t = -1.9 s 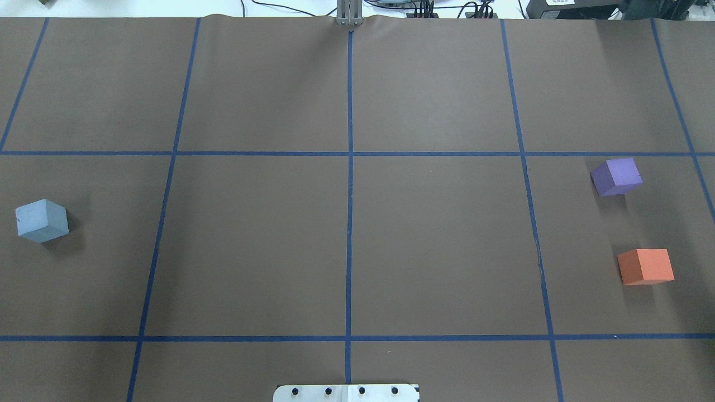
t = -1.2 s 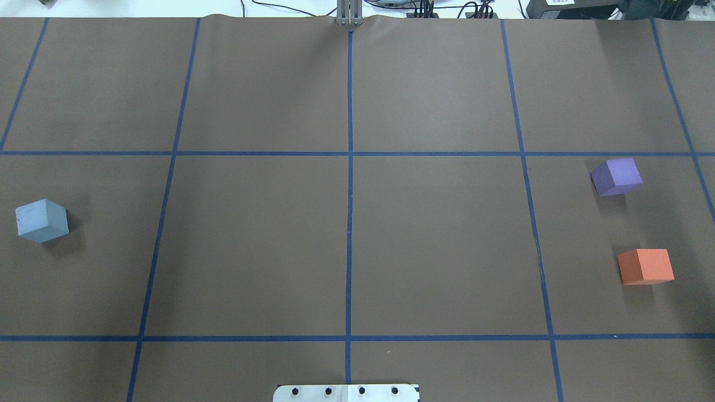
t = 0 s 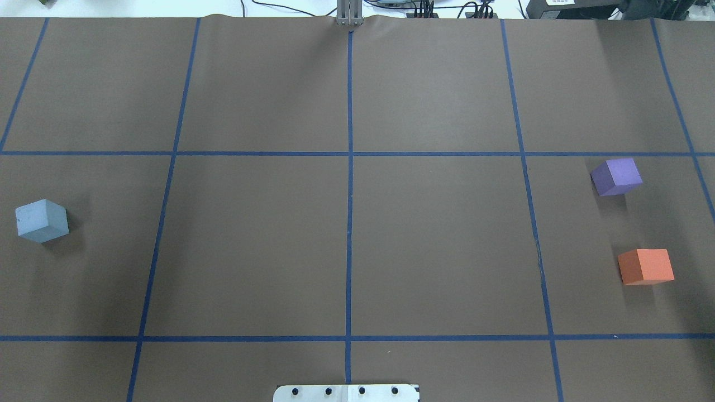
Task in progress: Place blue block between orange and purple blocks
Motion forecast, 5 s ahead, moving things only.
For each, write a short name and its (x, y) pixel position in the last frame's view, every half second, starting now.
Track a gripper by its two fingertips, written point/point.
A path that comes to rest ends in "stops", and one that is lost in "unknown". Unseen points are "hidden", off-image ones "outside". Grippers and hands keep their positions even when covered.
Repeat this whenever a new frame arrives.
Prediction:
light blue block: (42, 221) (42, 221) (42, 221) (42, 221) (68, 204) (162, 164) (240, 182) (315, 206) (353, 218) stops
robot's left gripper: outside outside/(23, 196) (16, 218)/(59, 212) (25, 224)/(65, 219) (60, 208)/(83, 206) (151, 163)/(174, 163) (266, 189)/(292, 190) (337, 219)/(361, 218) (337, 219)/(376, 217) (301, 180)/(349, 182) (152, 141)/(198, 152)
robot's right gripper: outside outside outside outside outside outside outside outside outside (664, 137)/(706, 134) (517, 151)/(560, 150)

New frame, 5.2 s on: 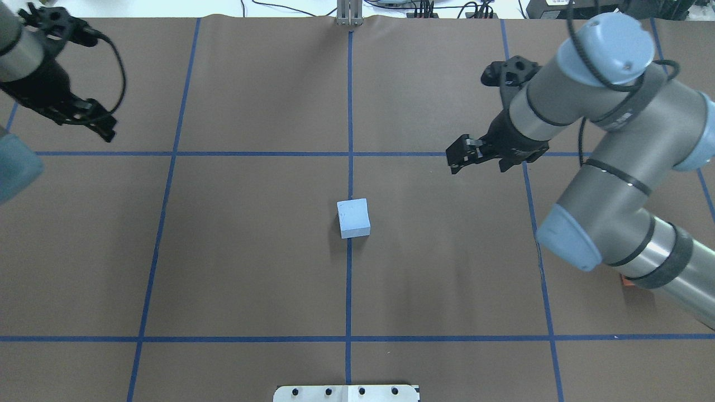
light blue block: (353, 218) (353, 218) (355, 217) (356, 215) (383, 212) (485, 200) (587, 189) (650, 193) (645, 206) (630, 217) (626, 217)
robot's left gripper: (66, 121)/(111, 137) outside outside outside outside outside outside outside stops
robot's right gripper: (454, 169)/(499, 167) (373, 191)/(418, 186) (335, 212)/(377, 206) (335, 223)/(374, 217) (351, 209)/(376, 206) (432, 165)/(458, 164) (560, 170)/(585, 165) (636, 198)/(662, 198) (625, 214)/(650, 213) (617, 219)/(641, 218) (627, 214)/(665, 210)

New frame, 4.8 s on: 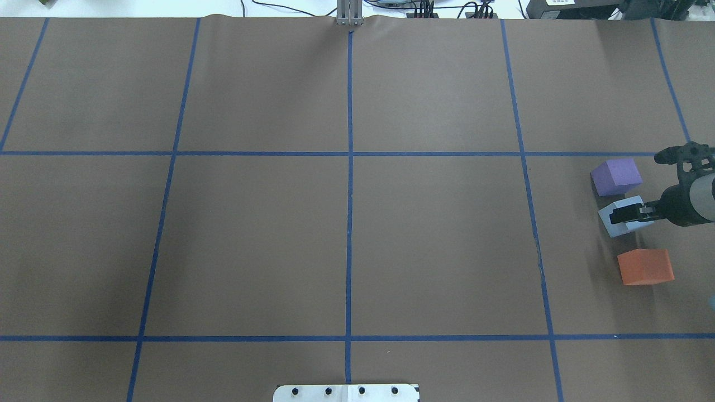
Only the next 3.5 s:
robot's right gripper: (615, 218)/(652, 215) (678, 197)/outside outside outside outside outside outside outside

